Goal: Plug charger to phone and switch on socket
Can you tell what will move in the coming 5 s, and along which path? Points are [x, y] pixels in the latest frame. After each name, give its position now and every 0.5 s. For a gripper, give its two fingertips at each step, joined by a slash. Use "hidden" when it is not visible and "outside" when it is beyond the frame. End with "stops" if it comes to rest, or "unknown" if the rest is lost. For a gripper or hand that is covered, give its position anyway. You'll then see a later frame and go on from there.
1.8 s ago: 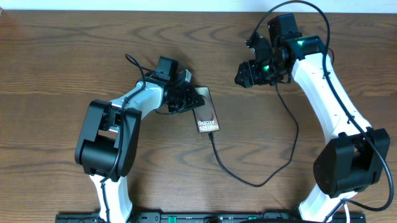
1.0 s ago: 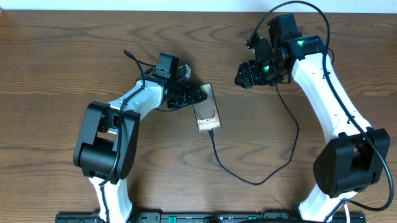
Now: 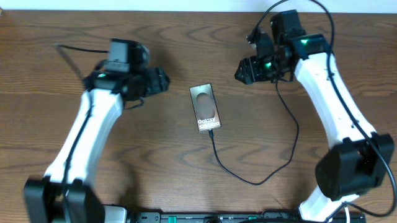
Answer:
robot's left gripper: [149, 86]/[167, 80] [127, 79]/[149, 72] [122, 81]/[151, 71] stops
robot's right gripper: [237, 76]/[254, 74] [308, 52]/[332, 56] [330, 62]/[355, 72] [327, 70]/[355, 83] [358, 69]/[386, 85] [356, 74]/[378, 91] [348, 85]/[363, 98] [343, 79]/[360, 91] [334, 79]/[355, 88] [333, 81]/[356, 90] [333, 81]/[355, 91]

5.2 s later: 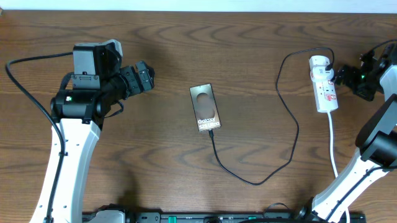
robot's right gripper: [332, 79]/[354, 91] [331, 80]/[353, 93] [331, 81]/[352, 93] [330, 83]/[351, 96] [330, 85]/[352, 99] [361, 62]/[394, 76] [351, 87]/[389, 98] [343, 108]/[381, 120] [338, 90]/[380, 91] [314, 92]/[359, 85] [297, 114]/[337, 108]

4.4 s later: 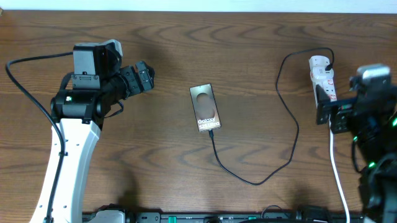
robot's left gripper: [121, 81]/[151, 71] [121, 81]/[151, 71] [121, 81]/[151, 71] [121, 81]/[151, 71] [121, 81]/[151, 71] [121, 81]/[151, 71] [121, 81]/[151, 71] [121, 81]/[151, 71] [116, 80]/[147, 70] [91, 91]/[124, 82] [92, 107]/[128, 108]
robot's right gripper: [317, 87]/[363, 79] [301, 109]/[342, 102] [285, 125]/[321, 118] [285, 125]/[322, 118] [285, 125]/[322, 118] [280, 131]/[314, 123] stops

